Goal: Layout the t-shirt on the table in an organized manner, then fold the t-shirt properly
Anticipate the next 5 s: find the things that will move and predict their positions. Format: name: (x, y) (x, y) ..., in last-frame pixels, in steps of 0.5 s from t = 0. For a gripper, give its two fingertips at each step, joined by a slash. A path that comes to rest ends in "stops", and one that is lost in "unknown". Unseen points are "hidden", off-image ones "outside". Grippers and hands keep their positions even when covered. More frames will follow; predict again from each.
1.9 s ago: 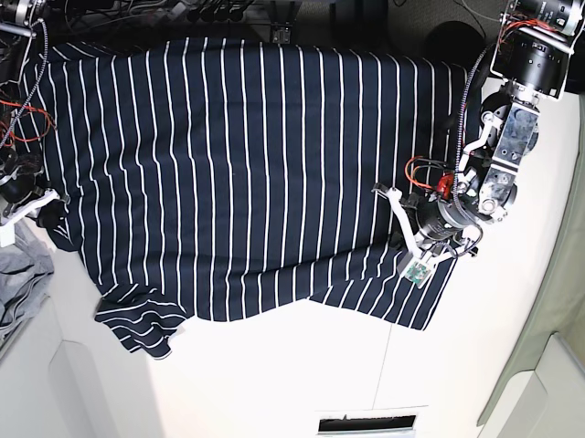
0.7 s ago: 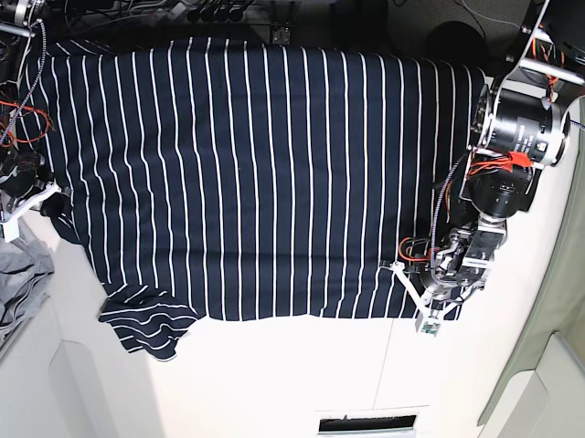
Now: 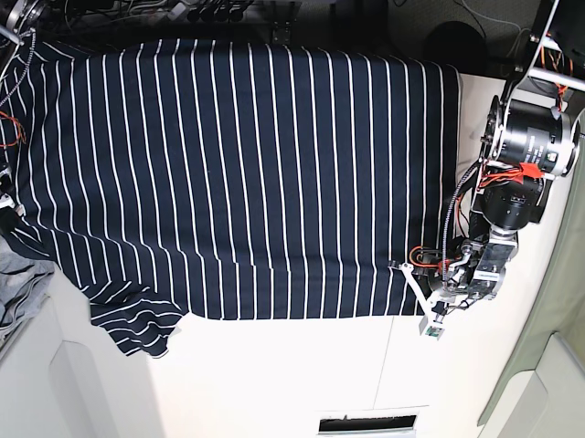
navy striped t-shirt: (236, 177) (237, 178) (238, 179) (239, 184) (250, 200) (265, 220) stops
robot's left gripper: (415, 292)/(414, 291) (423, 289)/(423, 288) (408, 216)/(407, 215) (393, 190)/(393, 190) (445, 266)/(444, 266) (454, 268)/(447, 264) (503, 172)/(487, 165) (489, 136)/(473, 130) (505, 144)/(489, 140) (546, 155)/(531, 153) (549, 133)/(530, 133)
robot's right gripper: (12, 235)/(11, 234) (17, 263)/(1, 249) (30, 210)/(29, 210) (77, 169)/(77, 169) (101, 245)/(101, 245) (69, 250)/(69, 250) (35, 126)/(35, 126) (53, 92)/(39, 89) (102, 93)/(82, 90) (116, 96)/(97, 92) (117, 96)/(98, 92)

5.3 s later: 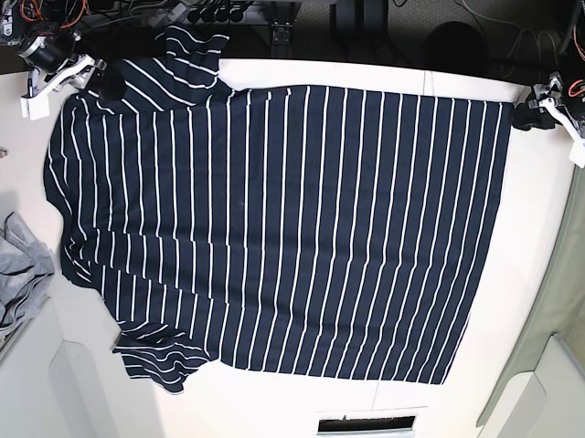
navy striped t-shirt: (267, 221) (267, 220) (267, 220) (262, 232) (259, 248) (260, 264) stops
robot's left gripper: (526, 124)/(508, 122) (518, 113)/(499, 111) (481, 110)/(479, 109) (507, 166)/(505, 165) (498, 180)/(496, 179) (490, 239)/(488, 239) (496, 231)/(482, 230) (510, 215)/(493, 216) (503, 217)/(482, 217) (506, 227)/(486, 231) (452, 218)/(450, 219)
robot's right gripper: (120, 98)/(102, 93) (128, 97)/(110, 91) (125, 91)/(117, 89) (72, 109)/(71, 108) (47, 186)/(47, 185) (70, 264)/(69, 264) (75, 264)/(55, 254) (37, 210)/(20, 195) (81, 210)/(62, 198) (101, 214)/(82, 202) (98, 203)/(94, 201)

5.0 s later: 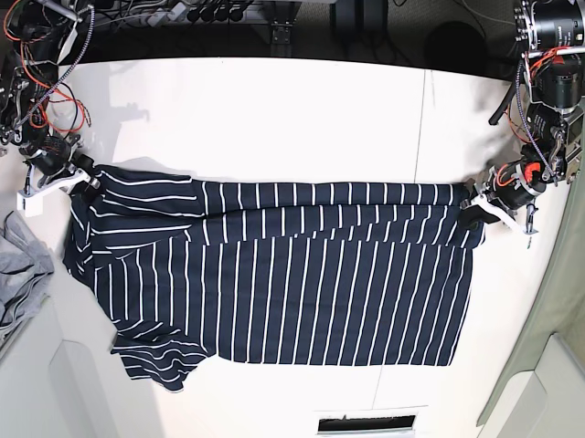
navy striped t-shirt: (260, 268) (273, 229) (269, 200) (258, 183) (255, 183) (255, 182) (257, 181) (258, 181) (258, 181) (260, 175) (250, 151)
robot's left gripper: (452, 218)/(450, 219) (477, 170)/(475, 169) (483, 147)/(480, 146) (483, 145)/(467, 137) (476, 180)/(457, 166) (478, 173)/(459, 159) (518, 240)/(495, 232) (484, 255)/(462, 257) (447, 258)/(433, 258) (463, 258)/(461, 258) (482, 216)/(481, 216)
robot's right gripper: (98, 203)/(94, 201) (87, 168)/(85, 167) (70, 131)/(68, 131) (63, 116)/(58, 114) (1, 181)/outside (68, 267)/(50, 259) (115, 254)/(97, 245) (133, 257)/(116, 248) (133, 258)/(116, 249) (108, 258)/(106, 258) (66, 240)/(64, 240)

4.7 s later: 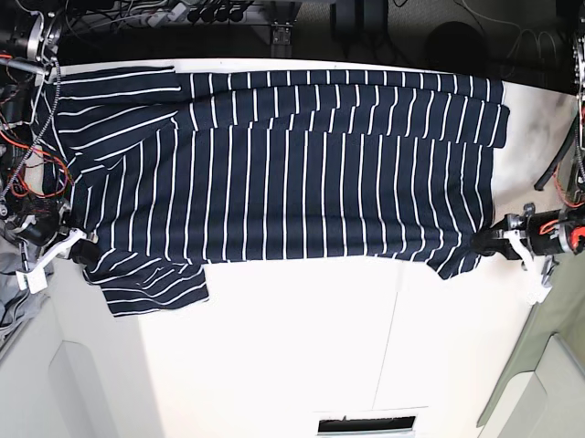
navy striped t-shirt: (262, 171) (241, 139) (247, 129) (247, 127) (249, 125) (252, 123) (255, 121) (258, 119) (256, 118) (253, 118) (253, 124)
robot's left gripper: (471, 252)/(469, 252) (473, 175)/(472, 174) (460, 140)/(456, 136) (461, 137)/(455, 132) (459, 137)/(453, 132) (455, 135)/(449, 130) (457, 135)/(451, 130) (460, 138)/(447, 127) (479, 165)/(466, 157) (486, 145)/(470, 136) (512, 144)/(489, 136)
robot's right gripper: (93, 265)/(91, 265) (71, 200)/(69, 200) (84, 185)/(56, 186) (82, 247)/(54, 242) (131, 233)/(106, 229) (117, 239)/(116, 238) (105, 156)/(105, 156) (123, 99)/(101, 108) (93, 162)/(69, 170) (120, 115)/(120, 115) (123, 119)/(122, 119)

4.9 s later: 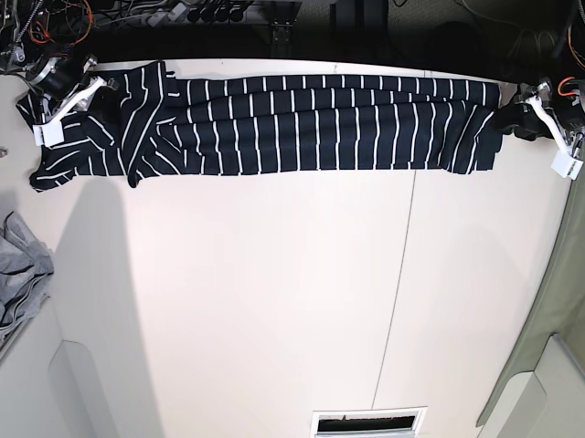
navy striped t-shirt: (253, 124) (253, 124) (253, 124) (248, 122) (216, 128) (187, 130) (184, 129) (187, 128) (190, 127) (191, 127) (195, 127)
robot's left gripper: (513, 142)/(491, 134) (496, 130)/(474, 126) (478, 125)/(459, 124) (456, 122)/(453, 122) (399, 145)/(396, 142) (275, 140)/(271, 136) (254, 146)/(232, 131) (238, 140)/(219, 127) (268, 148)/(249, 131) (300, 166)/(280, 152) (362, 168)/(341, 159)
robot's right gripper: (123, 119)/(122, 119) (123, 118)/(123, 118) (124, 119)/(123, 119) (124, 119)/(123, 119) (124, 118)/(123, 118) (123, 116)/(123, 116) (131, 118)/(118, 118) (124, 154)/(103, 158) (33, 157)/(7, 153) (64, 158)/(42, 148) (73, 151)/(71, 150)

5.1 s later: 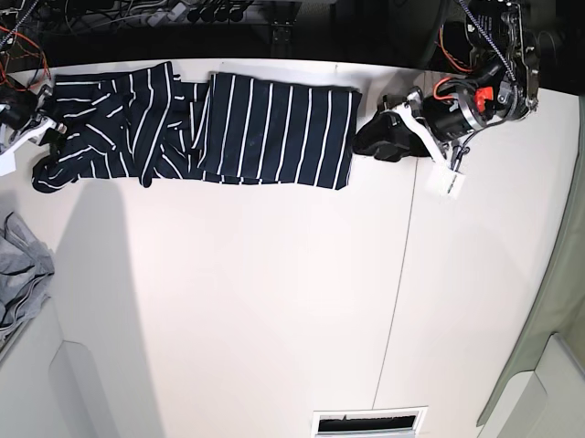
navy striped t-shirt: (196, 127) (230, 153) (274, 144) (282, 141) stops
robot's left gripper: (373, 158)/(351, 149) (386, 130)/(365, 125) (386, 132)/(365, 128) (389, 137)/(369, 133) (430, 141)/(413, 139) (465, 175)/(446, 170) (487, 174)/(470, 170) (461, 184)/(457, 181) (292, 112)/(292, 111) (293, 89)/(293, 88) (341, 107)/(341, 107)
robot's right gripper: (74, 156)/(72, 156) (122, 214)/(120, 214) (286, 182)/(283, 183) (378, 125)/(354, 143) (408, 124)/(384, 143) (429, 95)/(406, 118) (440, 87)/(418, 112) (327, 252)/(326, 253) (270, 266)/(269, 266) (270, 259)/(270, 259) (269, 257)/(269, 257)

